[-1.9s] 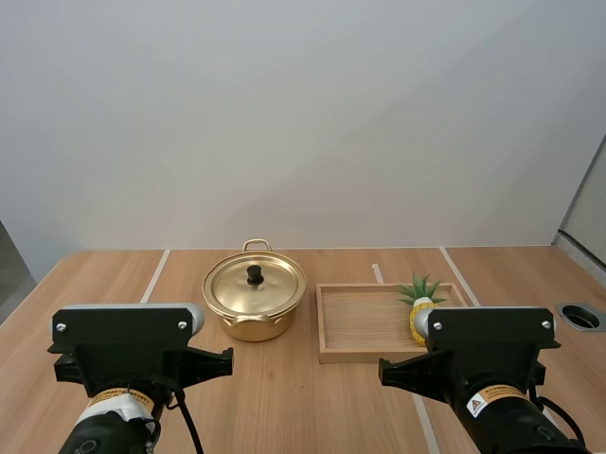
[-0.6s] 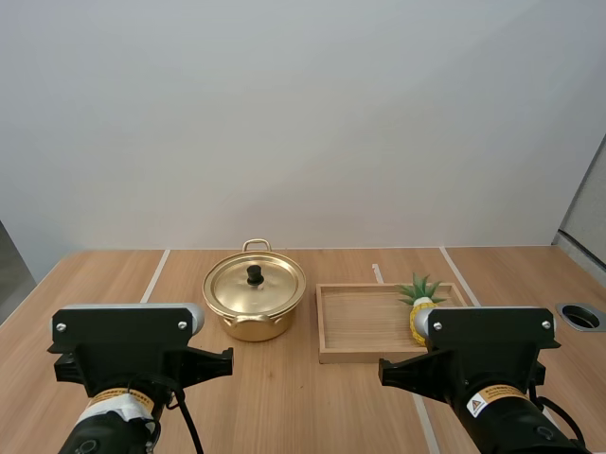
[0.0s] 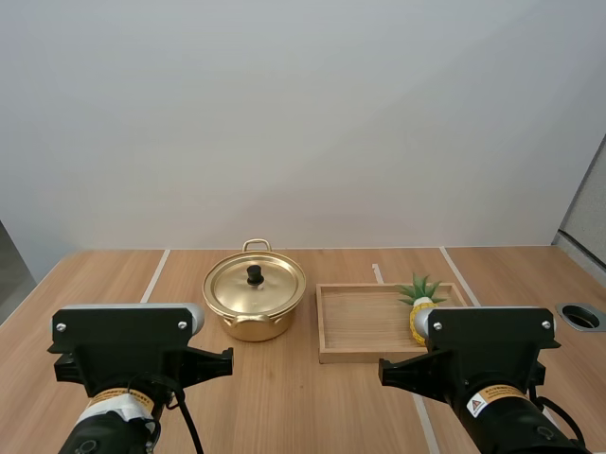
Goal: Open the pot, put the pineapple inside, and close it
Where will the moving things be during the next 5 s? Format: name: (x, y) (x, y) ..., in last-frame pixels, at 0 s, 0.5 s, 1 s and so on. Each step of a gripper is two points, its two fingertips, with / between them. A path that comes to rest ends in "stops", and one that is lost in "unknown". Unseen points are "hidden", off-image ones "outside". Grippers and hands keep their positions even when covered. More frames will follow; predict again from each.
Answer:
robot's left gripper: (171, 323)/(171, 323) (171, 323)/(171, 323) (171, 323)/(171, 323) (171, 323)/(171, 323) (171, 323)/(171, 323) (172, 316)/(172, 316) (139, 197)/(139, 197) (132, 149)/(132, 149) (91, 30)/(91, 30) (136, 8)/(136, 8) (194, 90)/(194, 90)
robot's right gripper: (434, 341)/(434, 341) (434, 341)/(434, 341) (434, 341)/(434, 341) (434, 341)/(434, 341) (434, 341)/(434, 341) (437, 326)/(437, 326) (494, 199)/(494, 199) (512, 148)/(512, 148) (481, 89)/(481, 89) (491, 59)/(491, 59) (482, 103)/(482, 103)

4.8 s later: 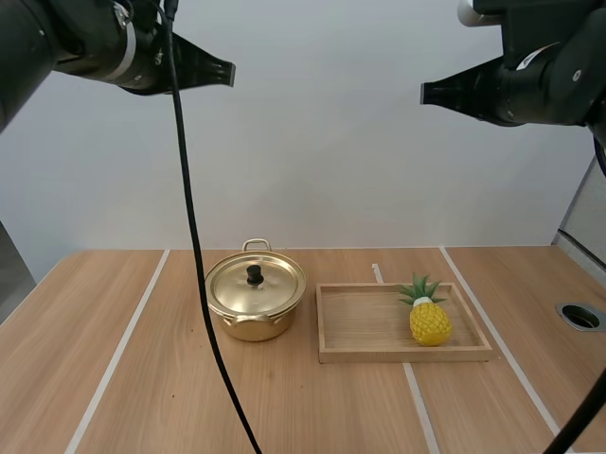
robot's left gripper: (178, 69)/(178, 69) (224, 143)/(224, 143) (208, 131)/(257, 142) (208, 142)/(257, 154) (221, 198)/(264, 207) (232, 235)/(270, 243) (240, 257)/(275, 263) (241, 272)/(275, 277) (241, 270)/(274, 277) (251, 272)/(264, 275) (253, 271)/(266, 273)
robot's right gripper: (484, 94)/(484, 94) (478, 120)/(478, 120) (481, 131)/(481, 131) (479, 144)/(479, 144) (477, 163)/(477, 163) (475, 173)/(475, 173) (475, 173)/(475, 173) (470, 173)/(470, 173) (470, 176)/(470, 176) (467, 186)/(467, 186) (467, 188)/(467, 188)

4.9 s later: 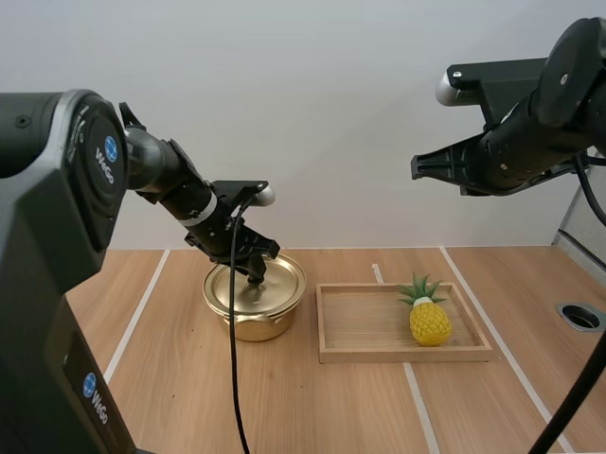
gold pot lid with black knob: (255, 283) (251, 229) (216, 109) (180, 5) (158, 1) (149, 0) stops
robot's left gripper: (252, 272)/(265, 274) (250, 237)/(264, 239) (212, 98)/(231, 103) outside outside stops
robot's right gripper: (467, 188)/(467, 188) (467, 188)/(467, 188) (467, 188)/(467, 188) (471, 181)/(471, 181) (468, 176)/(468, 176) (454, 191)/(454, 191) (441, 198)/(463, 195) (424, 229)/(474, 221) (418, 284)/(464, 277) (413, 308)/(457, 303) (410, 327)/(452, 322)

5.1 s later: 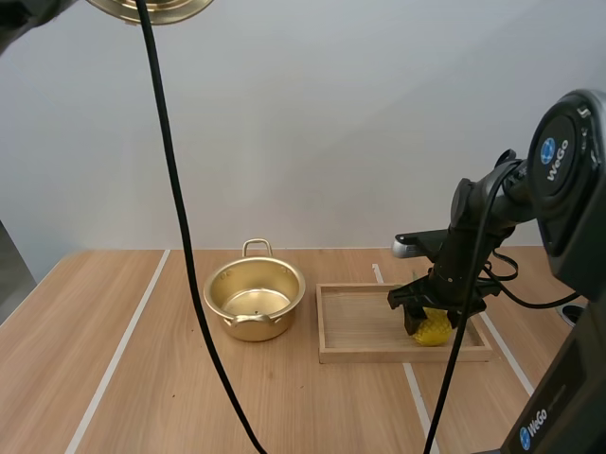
yellow toy pineapple: (428, 313) (429, 311) (428, 305) (426, 261) (434, 183) (443, 125) (388, 101) (302, 143) (277, 196) (273, 237) (268, 270)
robot's right gripper: (410, 331)/(451, 326) (411, 327)/(449, 322) (412, 325)/(448, 320) (401, 276)/(439, 274) (417, 187)/(463, 181) (417, 121)/(473, 117) (370, 121)/(424, 116) (278, 168)/(323, 152) (259, 215)/(297, 201) (257, 255)/(290, 239) (255, 287)/(284, 269)

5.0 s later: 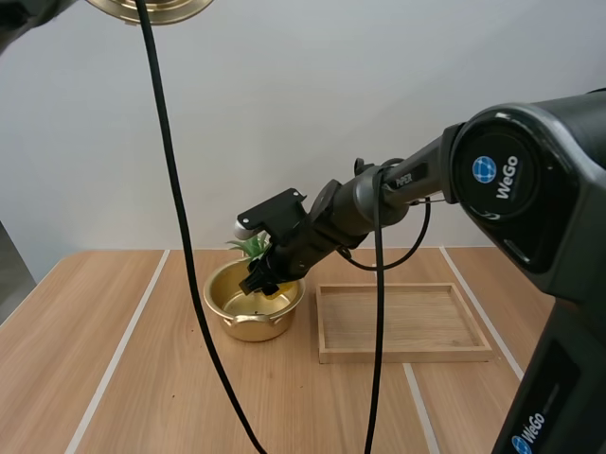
yellow toy pineapple: (268, 270) (260, 289) (257, 291) (260, 290) (262, 288) (261, 292) (259, 298) stops
robot's right gripper: (255, 287)/(284, 269) (247, 311)/(275, 292) (245, 318)/(273, 300) (245, 316)/(273, 298) (247, 311)/(277, 291) (226, 262)/(259, 245) (227, 175)/(265, 159) (303, 77)/(352, 69) (437, 13)/(438, 13) (453, 50)/(453, 50) (462, 79)/(462, 79)

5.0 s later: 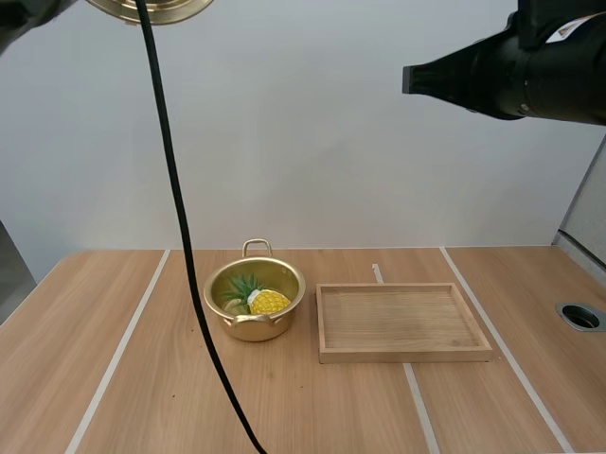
gold pot lid with black knob: (149, 0) (173, 19) (218, 79) (241, 160) (250, 227) (252, 265) (254, 279) stops
robot's left gripper: outside outside (223, 80)/(244, 84) (241, 153)/(258, 156) (246, 217)/(261, 221) (249, 256)/(262, 260) (252, 271)/(265, 275) (253, 274)/(266, 278) (242, 263)/(276, 273) (226, 189)/(266, 198) (156, 42)/(220, 59)
robot's right gripper: (462, 79)/(462, 79) (468, 83)/(468, 83) (464, 99)/(464, 99) stops

